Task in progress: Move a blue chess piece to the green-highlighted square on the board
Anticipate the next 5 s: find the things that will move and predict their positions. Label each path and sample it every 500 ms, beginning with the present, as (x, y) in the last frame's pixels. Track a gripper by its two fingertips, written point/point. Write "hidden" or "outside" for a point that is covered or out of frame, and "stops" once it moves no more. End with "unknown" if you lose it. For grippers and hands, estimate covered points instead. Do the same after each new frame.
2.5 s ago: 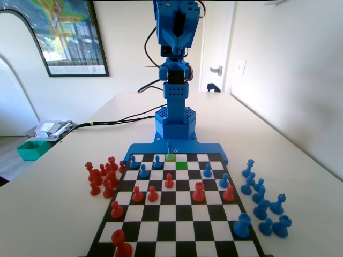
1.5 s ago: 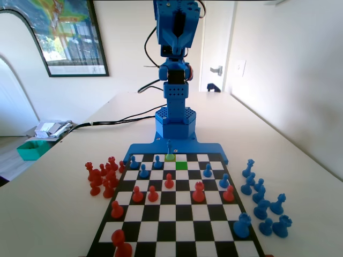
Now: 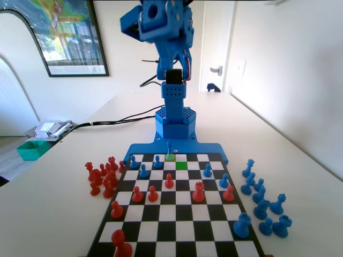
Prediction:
blue chess king: (169, 151) (169, 151) (169, 151) (169, 151) (169, 151) (169, 151) (169, 151) (170, 151) (173, 147) (177, 145) (180, 154)
gripper: (164, 86)/(164, 86) (160, 115)/(161, 115) (166, 140)/(169, 137) (170, 150)/(173, 147) (169, 153)/(172, 150) (170, 156)/(172, 153) (170, 158)/(173, 155) (169, 160)/(172, 157) (170, 157)/(171, 156) (179, 152)/(180, 150) (178, 164)/(180, 163)

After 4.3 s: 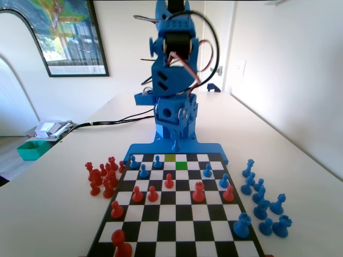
blue chess king: (176, 141) (179, 151) (181, 157) stops
gripper: (175, 151)/(176, 149) (179, 162)/(181, 161) (179, 165)/(180, 164) (180, 165)/(182, 164) (179, 166)/(181, 165) (178, 169)/(181, 167) (179, 165)/(182, 162) (181, 157)/(185, 154) (178, 135)/(178, 135) (177, 82)/(177, 82) (176, 74)/(176, 74)

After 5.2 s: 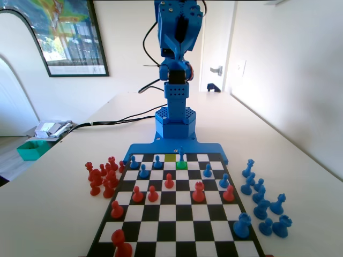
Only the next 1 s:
gripper: (176, 74)/(176, 74) (172, 68)/(172, 68) (171, 68)/(171, 68)

